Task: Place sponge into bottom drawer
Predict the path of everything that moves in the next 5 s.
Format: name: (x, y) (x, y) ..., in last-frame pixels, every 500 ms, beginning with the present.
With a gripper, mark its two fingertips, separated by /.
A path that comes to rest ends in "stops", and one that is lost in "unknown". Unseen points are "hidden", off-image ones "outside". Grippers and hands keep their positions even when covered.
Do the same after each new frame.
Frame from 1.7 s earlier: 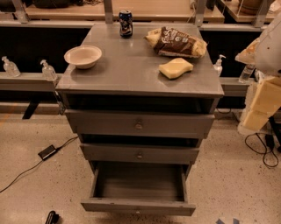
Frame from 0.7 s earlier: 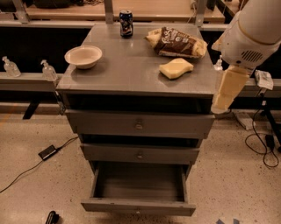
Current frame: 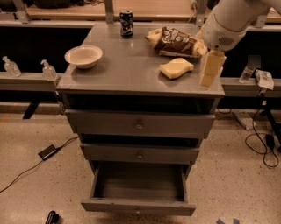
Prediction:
yellow sponge: (176, 68) (176, 68) (176, 68) (176, 69) (179, 72) (178, 65) (193, 71) (207, 84) (212, 97) (211, 113) (200, 130)
robot gripper: (204, 86)/(195, 37) (197, 83)/(183, 41) (190, 84)/(175, 48) (183, 86)/(171, 56) (178, 85)/(169, 66) (175, 76)/(169, 61) (186, 80)/(185, 64) (198, 91)/(201, 74) (202, 103)/(206, 87) (201, 117)/(206, 102) (193, 134)/(198, 120)

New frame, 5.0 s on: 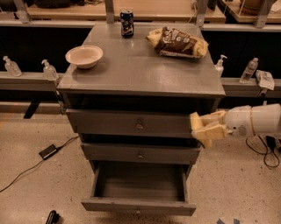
yellow sponge: (200, 130) (196, 148) (195, 163) (194, 173) (190, 174) (178, 177) (168, 183) (166, 184) (160, 182) (155, 181) (153, 181)
robot gripper: (193, 134)/(198, 120) (193, 151)/(196, 139) (193, 165)/(195, 154) (192, 174)/(194, 164) (188, 175)/(191, 165) (179, 178)/(180, 169) (170, 185)/(172, 176) (167, 187)/(169, 178) (161, 186)/(163, 176) (155, 185)/(158, 175) (152, 186)/(155, 175)

